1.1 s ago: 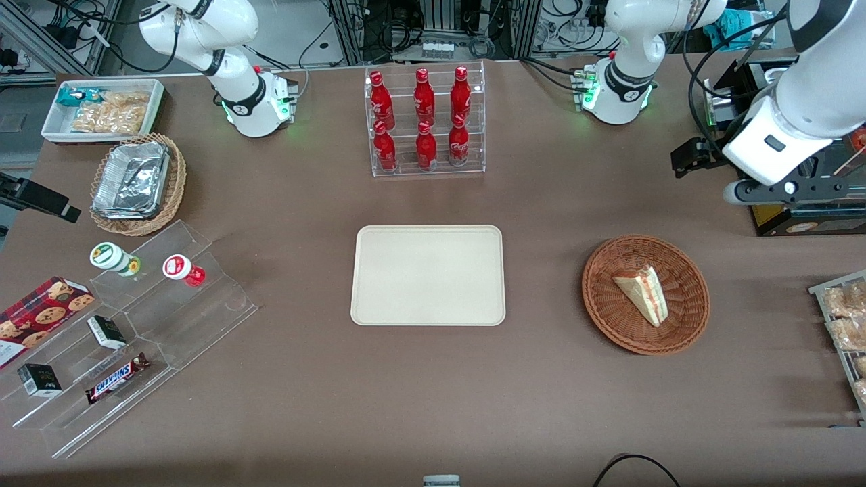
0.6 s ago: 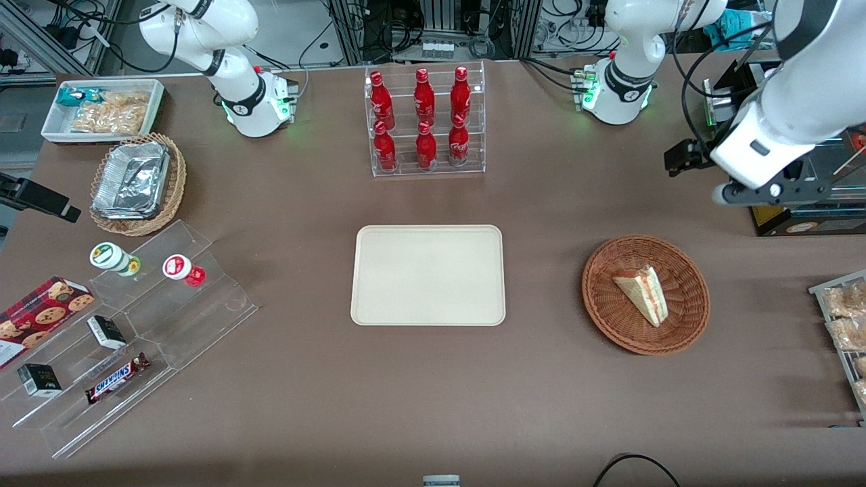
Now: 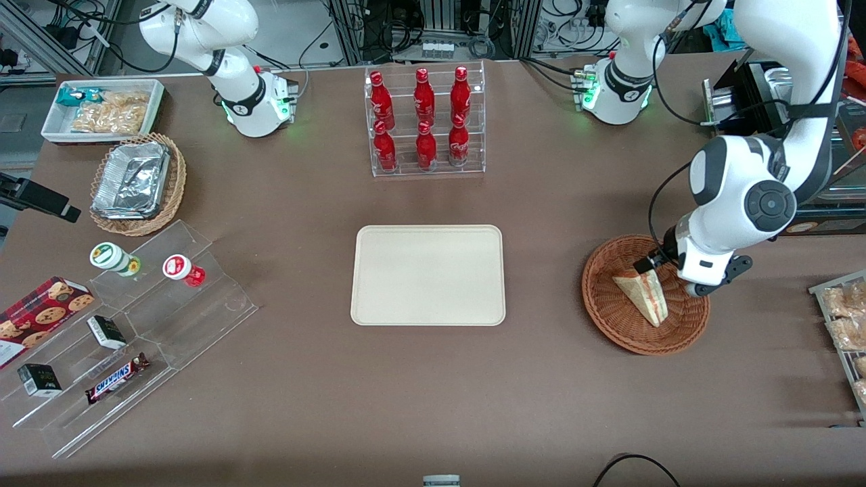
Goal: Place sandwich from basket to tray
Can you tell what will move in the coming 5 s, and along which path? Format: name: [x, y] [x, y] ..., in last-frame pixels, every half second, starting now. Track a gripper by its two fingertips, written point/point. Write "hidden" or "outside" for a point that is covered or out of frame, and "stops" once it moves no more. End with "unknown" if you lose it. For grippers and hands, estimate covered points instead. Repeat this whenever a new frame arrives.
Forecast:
wrapped triangular sandwich: [644, 294] [644, 294] [644, 294] [643, 295] [578, 288] [505, 280] [432, 273] stops
right gripper: [663, 284]/[686, 276] [647, 294]/[670, 283] [639, 299]/[660, 287] [637, 299]/[657, 288] [571, 294]/[590, 286] [497, 288]/[516, 284] [423, 282]/[442, 282] [450, 284]/[471, 284] [487, 286]/[510, 287] [541, 272]/[564, 273] [622, 229]/[644, 229]

